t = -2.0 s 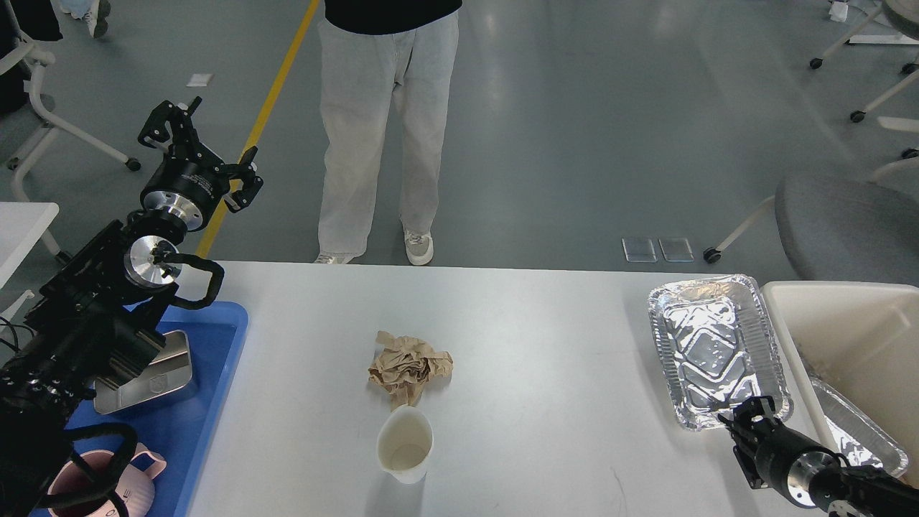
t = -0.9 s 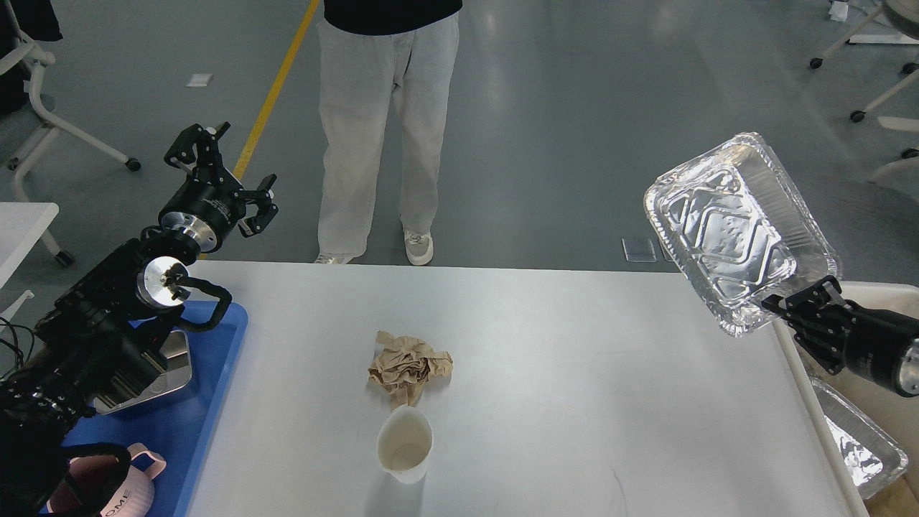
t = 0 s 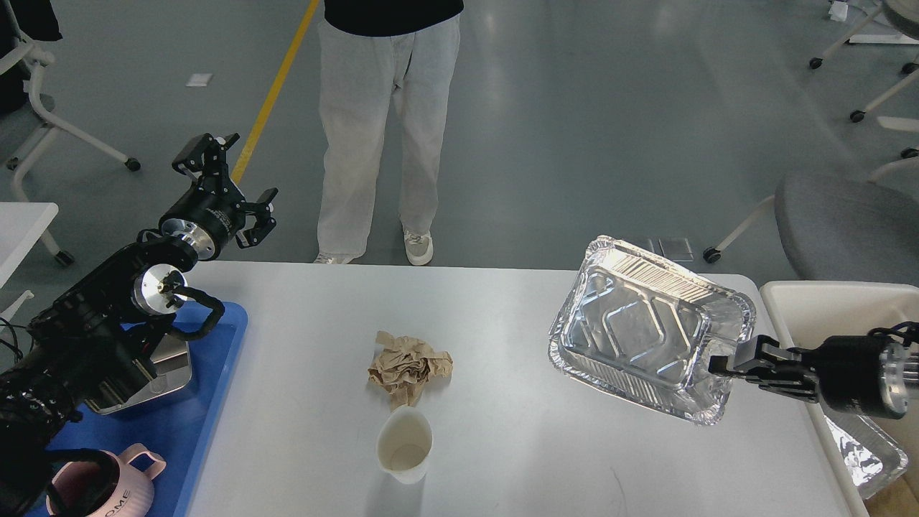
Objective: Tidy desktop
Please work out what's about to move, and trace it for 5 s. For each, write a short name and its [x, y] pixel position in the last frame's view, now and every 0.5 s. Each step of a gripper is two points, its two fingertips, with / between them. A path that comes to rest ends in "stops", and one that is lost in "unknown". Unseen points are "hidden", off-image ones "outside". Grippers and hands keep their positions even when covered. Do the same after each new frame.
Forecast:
aluminium foil tray: [652, 330] [592, 290] [535, 323] [522, 311] [506, 303] [556, 316] [569, 345] [557, 335] [545, 325] stops
robot's left gripper: [238, 139]/[272, 188] [233, 135]/[267, 185] [240, 142]/[272, 191] [239, 145]/[270, 195] [247, 149]/[276, 199] [249, 151]/[280, 201] [257, 157]/[286, 206] [253, 165]/[283, 214] [255, 168]/[285, 217] [253, 176]/[283, 223] [244, 201]/[274, 247]
robot's right gripper: [699, 362]/[699, 362] [648, 311]/[648, 311] [596, 322]/[596, 322] [592, 303]/[592, 303] [568, 307]/[568, 307] [617, 306]/[617, 306] [631, 323]/[631, 323] [613, 326]/[613, 326] [589, 314]/[589, 314] [612, 328]/[612, 328] [613, 333]/[613, 333]

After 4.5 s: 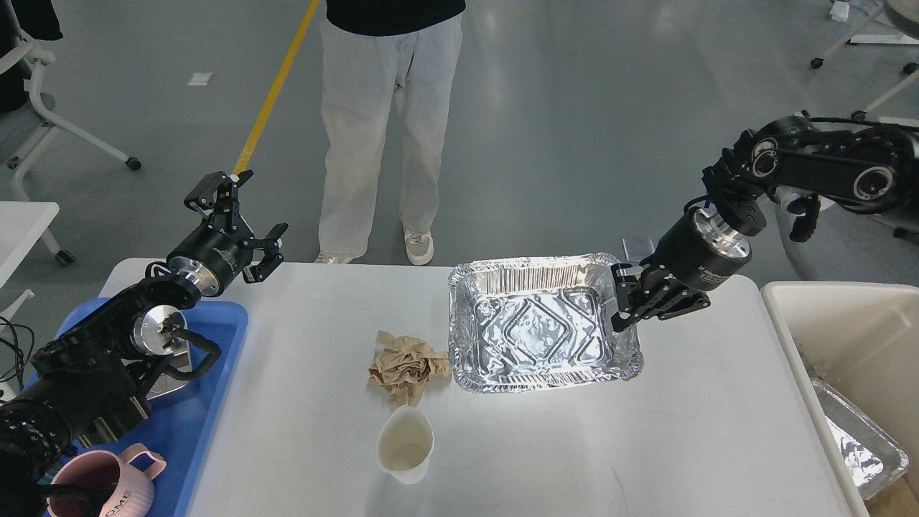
aluminium foil tray: [544, 323] [541, 324] [538, 325] [535, 327] [528, 321] [520, 314] [515, 313] [508, 313] stops
robot's left gripper: [253, 175]/[283, 223] [244, 201]/[275, 247] [232, 199]/[264, 242] [249, 241]/[249, 284] [293, 264]/[270, 299] [288, 297]/[249, 324] [177, 252]/[134, 278] [186, 225]/[145, 250] [306, 356]/[260, 358] [366, 398]/[321, 393] [395, 419]/[354, 410]
robot's right gripper: [611, 328]/[611, 328] [613, 333]/[613, 333] [605, 326]/[605, 326] [602, 327]/[602, 327] [597, 319]/[597, 319] [588, 313]/[588, 313] [583, 310]/[583, 310] [577, 308]/[577, 308] stops

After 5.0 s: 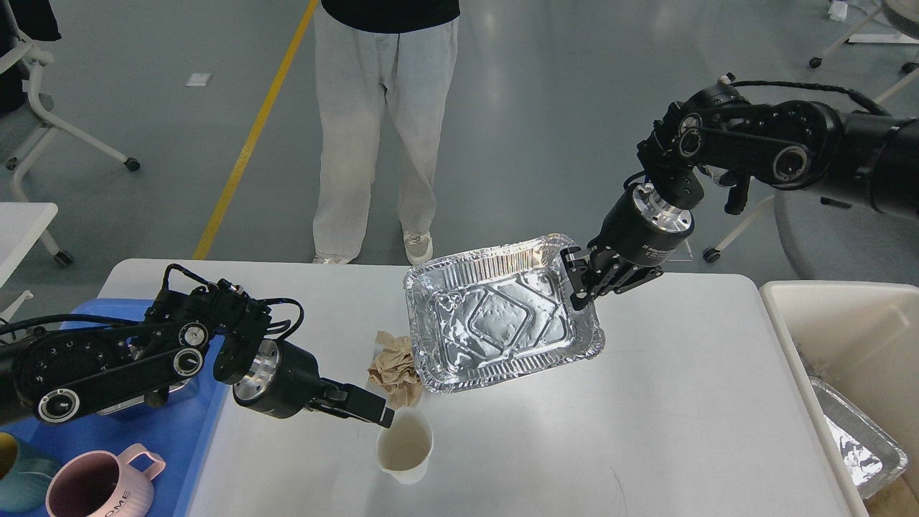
aluminium foil tray: [503, 313] [503, 314] [504, 314] [506, 313] [507, 310] [510, 307] [509, 304] [505, 301] [503, 295] [510, 296] [526, 316]
white paper cup: [405, 445] [405, 445] [405, 445] [395, 448] [388, 454] [368, 340] [328, 199] [277, 78] [357, 154] [426, 257] [468, 299]
robot's left gripper: [394, 417]/[352, 409] [407, 426]/[371, 417] [400, 433]/[375, 425] [372, 449]/[372, 449] [367, 440]/[367, 440] [347, 329]/[347, 329] [300, 191]/[300, 191] [239, 68]/[239, 68] [313, 120]/[313, 120] [411, 288]/[411, 288] [445, 297]/[445, 297]
robot's right gripper: [571, 305]/[571, 305] [572, 306]/[572, 306] [573, 305]/[573, 305] [574, 304]/[574, 304] [575, 302]/[575, 302] [577, 299]/[577, 299] [577, 297]/[577, 297] [573, 293]/[573, 293] [570, 286]/[570, 286] [572, 282]/[572, 282] [590, 303]/[590, 303]

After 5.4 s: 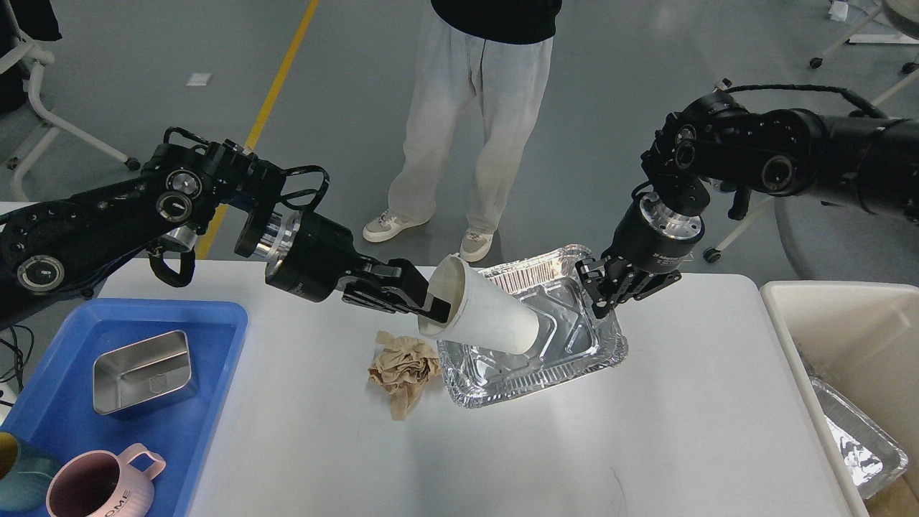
aluminium foil tray: [528, 326] [506, 311] [490, 307] [488, 303] [490, 302] [491, 295] [494, 286] [497, 277] [498, 269] stops
white paper cup: [478, 309] [494, 298] [528, 300] [512, 314] [514, 299] [493, 316] [488, 313] [483, 310] [482, 300] stops
robot's left gripper: [452, 309]/[452, 309] [463, 297]/[461, 297] [507, 303]/[501, 304] [513, 304]/[486, 310] [507, 260]/[462, 272] [480, 180]/[433, 199] [300, 26]/[266, 73] [180, 51]/[154, 104] [269, 197]/[239, 237] [348, 300]/[314, 330] [383, 326]/[350, 356]
robot's right gripper: [594, 313]/[594, 313] [576, 303]/[576, 303] [559, 297]/[559, 297] [556, 294]/[556, 294] [560, 292]/[560, 292] [563, 289]/[563, 289] [566, 280]/[566, 280] [567, 269]/[567, 269] [568, 263]/[568, 263] [566, 257]/[566, 257] [570, 255]/[570, 255]

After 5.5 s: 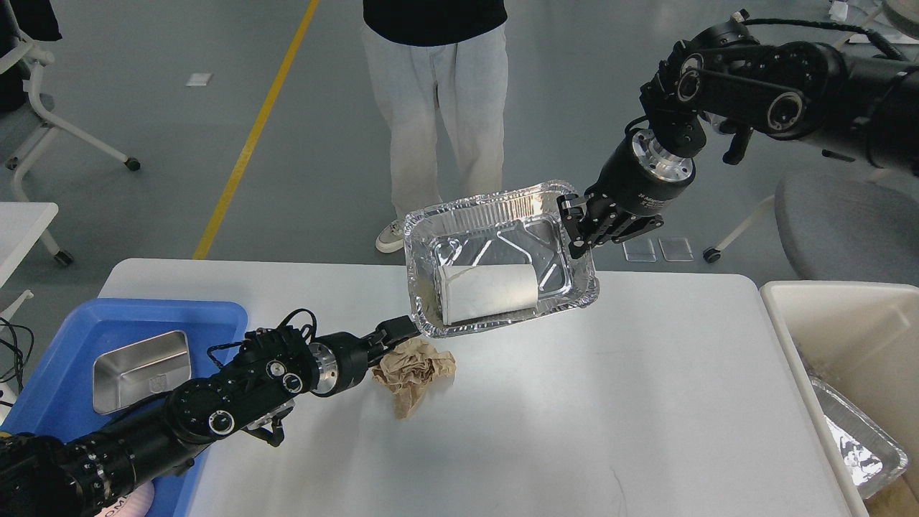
aluminium foil tray: [500, 258] [504, 258] [511, 253] [515, 253] [519, 253] [523, 253] [527, 250] [528, 250] [530, 250] [531, 243] [542, 235]
white paper cup: [488, 292] [492, 292] [498, 286] [503, 286] [507, 287] [510, 287] [514, 283] [515, 283] [517, 283] [517, 275] [526, 266]
crumpled brown paper: [412, 372] [426, 373] [439, 369] stops
robot's left gripper: [415, 329]/[386, 350] [416, 352]/[400, 362] [432, 357]/[431, 357] [450, 354]/[427, 367] [451, 342]/[420, 359] [367, 323]/[331, 339] [157, 199]/[119, 227] [59, 137]/[22, 175] [241, 237]/[198, 260] [376, 314]/[332, 327] [456, 337]/[408, 340]
robot's right gripper: [570, 253]/[570, 253] [573, 252]/[573, 252] [580, 248]/[580, 248] [585, 248]/[585, 248] [589, 247]/[589, 247] [591, 247]/[591, 247] [596, 246]/[596, 246] [598, 246]/[598, 246] [598, 246]/[598, 246] [600, 240]/[600, 240] [612, 234]/[612, 234]

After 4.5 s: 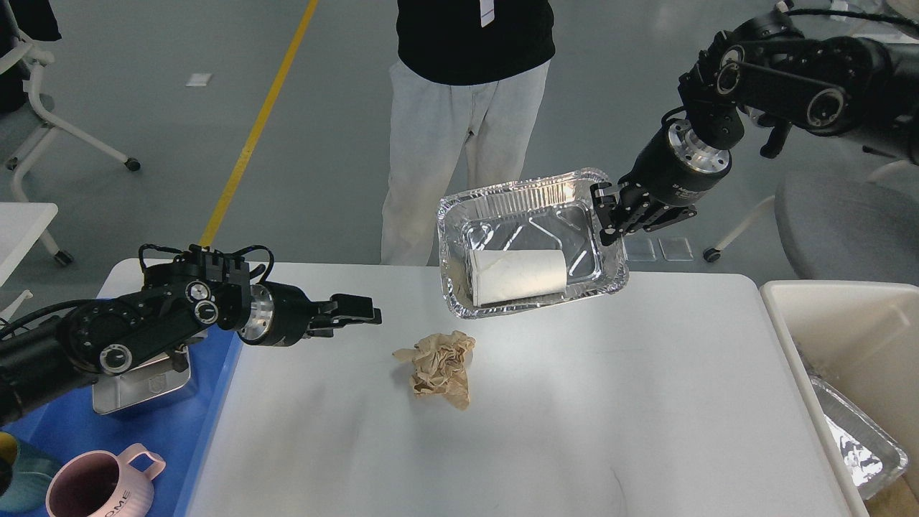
aluminium foil tray: [531, 243] [543, 234] [548, 234] [554, 234] [560, 235] [564, 237] [559, 240] [555, 242] [536, 234] [517, 236] [523, 234]
white paper cup: [517, 274] [527, 266] [533, 266] [538, 266] [544, 266] [546, 269] [542, 270] [538, 273] [521, 266] [500, 265] [505, 267]
crumpled brown paper: [439, 369] [441, 369] [454, 369] [468, 368] [467, 358] [415, 308] [326, 201] [256, 72] [380, 26] [527, 161] [541, 200]
robot's left gripper: [383, 315]/[338, 327] [457, 339]/[409, 342] [451, 353]/[411, 349] [444, 373]/[432, 371] [447, 376]/[445, 376] [387, 327]/[387, 327] [285, 188]/[285, 188] outside [381, 70]/[381, 70] [503, 188]/[503, 188] [516, 225]/[515, 226]
robot's right gripper: [601, 240]/[601, 240] [613, 234]/[613, 234] [616, 234]/[616, 234] [624, 233]/[624, 233] [628, 236]/[628, 236] [631, 238]/[631, 238] [627, 241]/[627, 241] [626, 243]/[626, 243] [603, 229]/[603, 229] [585, 227]/[585, 227] [594, 235]/[594, 235]

